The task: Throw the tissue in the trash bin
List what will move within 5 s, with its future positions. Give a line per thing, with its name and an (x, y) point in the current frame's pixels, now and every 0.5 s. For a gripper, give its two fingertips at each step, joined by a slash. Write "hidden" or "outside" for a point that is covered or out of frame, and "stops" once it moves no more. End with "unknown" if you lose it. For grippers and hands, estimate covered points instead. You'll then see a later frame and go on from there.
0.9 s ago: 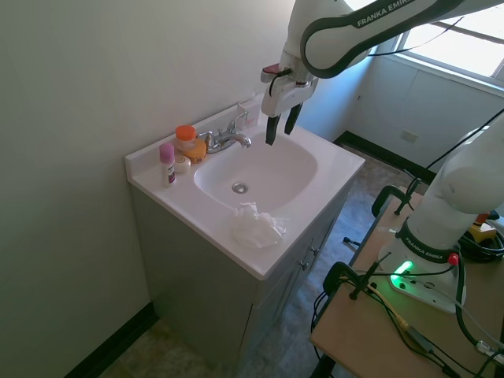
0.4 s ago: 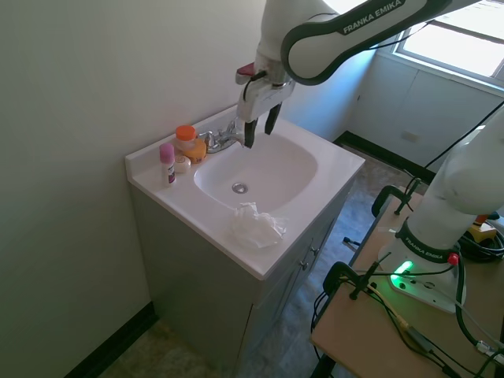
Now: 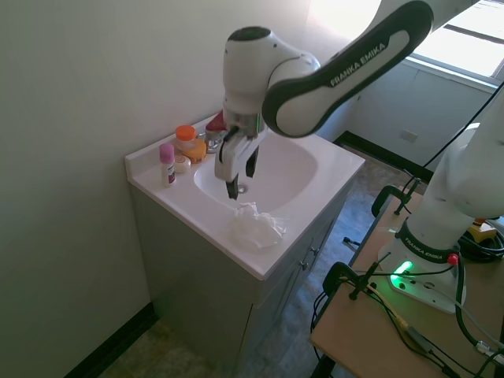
crumpled white tissue: (257, 226) (257, 226) (257, 226) (256, 223) (249, 218) (269, 145) (289, 72) (310, 87) (302, 115) (310, 128) hidden
gripper: (251, 176)/(237, 197) (263, 203)/(250, 227) (264, 207)/(251, 229) (261, 210)/(253, 223) (254, 206)/(251, 210) (256, 110)/(256, 110) (296, 71)/(296, 71) (319, 90)/(319, 90) (309, 123)/(309, 123) (312, 136)/(312, 136) (311, 136)/(308, 134)

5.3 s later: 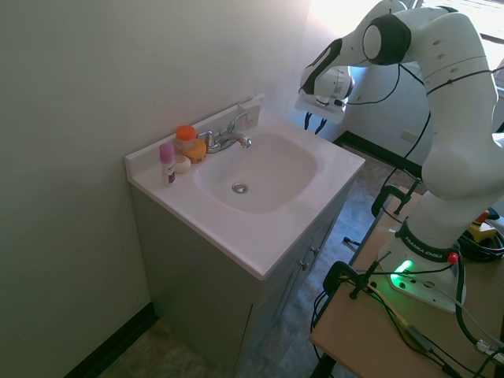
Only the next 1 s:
gripper: (315, 133)/(309, 130) (317, 114)/(304, 108) (328, 113)/(308, 106)

